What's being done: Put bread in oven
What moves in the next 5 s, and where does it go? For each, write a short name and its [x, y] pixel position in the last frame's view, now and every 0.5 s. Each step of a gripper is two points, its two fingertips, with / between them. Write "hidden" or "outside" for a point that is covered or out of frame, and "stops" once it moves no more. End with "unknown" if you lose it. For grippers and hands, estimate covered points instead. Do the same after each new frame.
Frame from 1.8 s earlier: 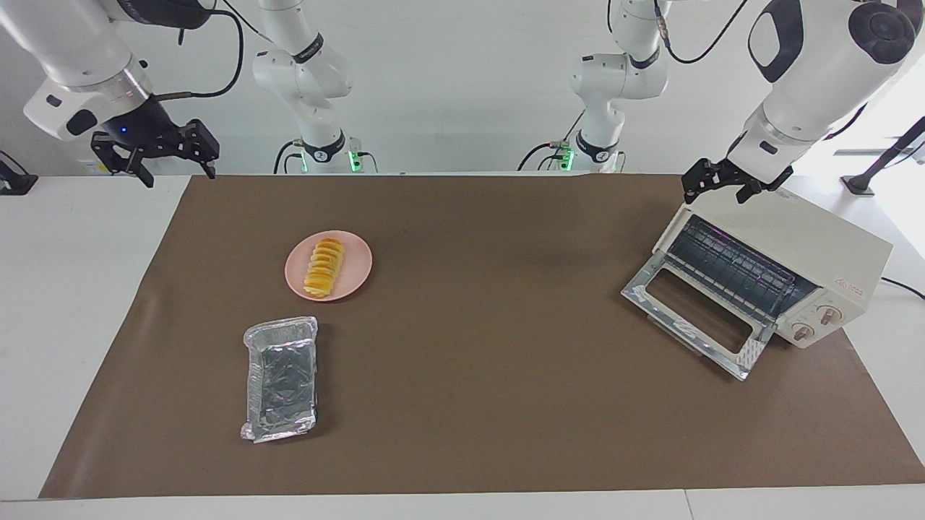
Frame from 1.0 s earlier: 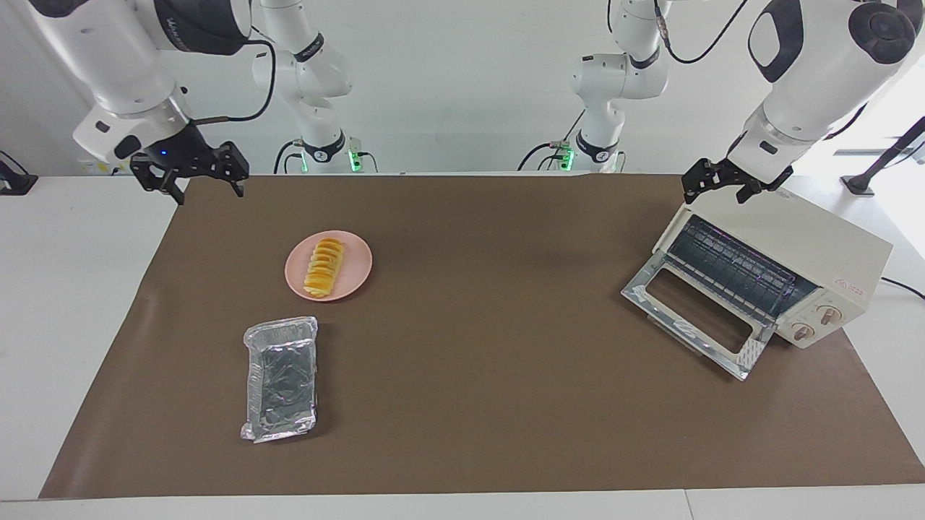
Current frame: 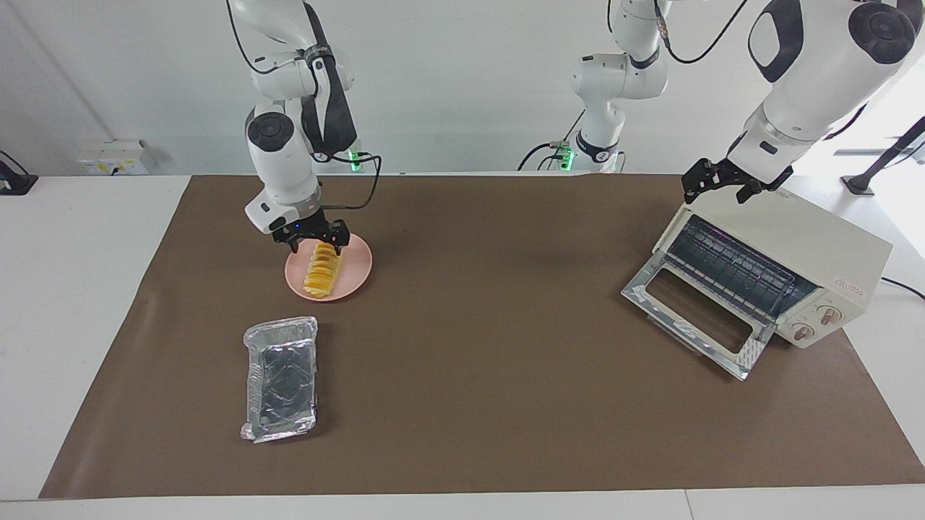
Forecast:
yellow ridged bread loaf: [324, 267] [324, 267] [324, 267] [324, 267] [315, 265] [295, 273] [286, 336] [285, 380] [288, 391] stops
robot's right gripper: [297, 252]/[337, 254] [303, 263]/[340, 265] [305, 270]/[340, 272] [315, 273]/[331, 275] [315, 274]/[319, 274] [284, 280]/[289, 279] [278, 350]/[283, 349] [275, 394]/[280, 393] [283, 399]/[287, 398] [260, 388]/[296, 379] [202, 380]/[253, 368]

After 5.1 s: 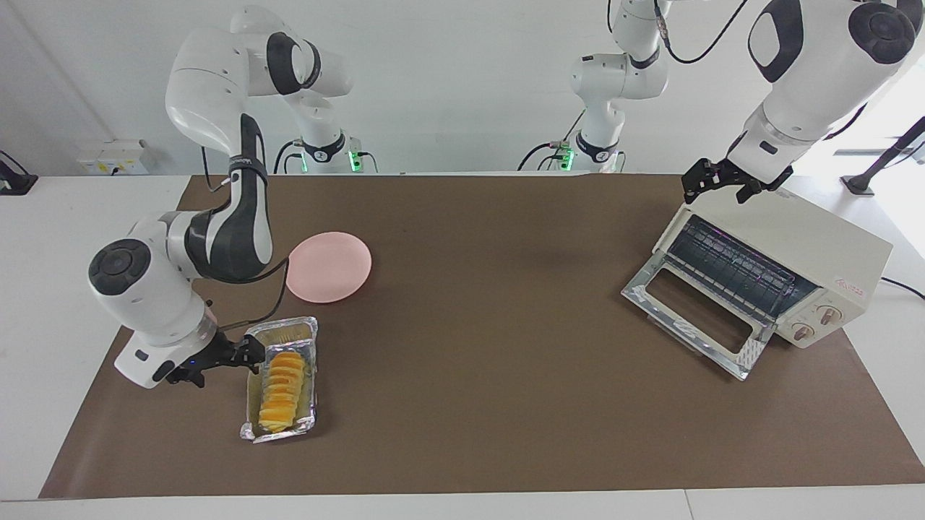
yellow ridged bread loaf: [282, 390] [282, 390] [279, 390] [282, 385] [327, 331] [443, 306] [502, 299] stops
aluminium foil tray: [280, 378] [280, 378] [278, 378] [282, 374] [327, 319] [448, 293] [509, 288] stops
robot's left gripper: [691, 200]/[739, 198] [691, 200]/[739, 198] [691, 200]/[739, 198] [691, 200]/[739, 198] [691, 200]/[739, 198] [691, 200]/[739, 198] [691, 200]/[739, 198] [691, 200]/[739, 198] [665, 202]/[715, 201] [499, 266]/[543, 262] [456, 295]/[495, 292]
robot's right gripper: [203, 385]/[254, 373] [221, 397]/[263, 385] [243, 393]/[247, 392] [248, 385]/[249, 385] [295, 329]/[296, 329] [449, 285]/[450, 285] [485, 296]/[485, 296] [472, 294]/[488, 293] [401, 284]/[445, 286] [261, 272]/[314, 266] [196, 197]/[254, 193]

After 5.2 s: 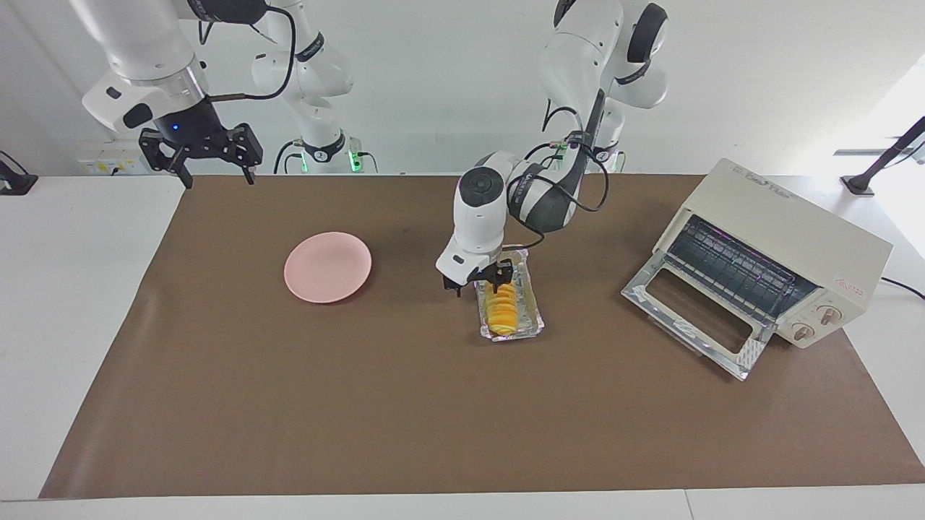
yellow ridged bread loaf: [502, 303] [499, 302] [515, 304] [575, 312] [684, 316] [727, 305] [737, 297] [725, 291] [727, 285] [739, 281] [744, 280]
aluminium foil tray: [507, 292] [508, 290] [522, 292] [581, 301] [684, 303] [727, 295] [737, 288] [726, 282] [728, 277] [738, 274] [743, 274]
robot's left gripper: [461, 296]/[491, 293] [468, 294]/[478, 293] [480, 291]/[481, 291] [554, 313]/[555, 313] [669, 319]/[669, 318] [698, 309]/[699, 309] [724, 294]/[724, 294] [693, 291]/[693, 290] [706, 289]/[707, 288] [716, 287]/[716, 286] [718, 285]/[719, 285]

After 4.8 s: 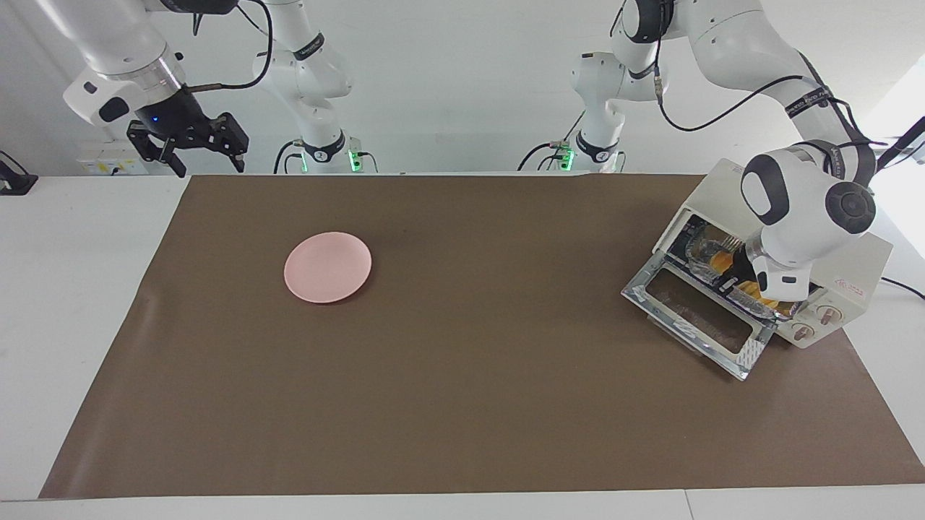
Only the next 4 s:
robot's left gripper: [720, 286]/[720, 285] [715, 292]/[723, 285] [712, 301]/[740, 277] [704, 305]/[740, 283] [712, 232]/[761, 226] [689, 192]/[738, 191] stops

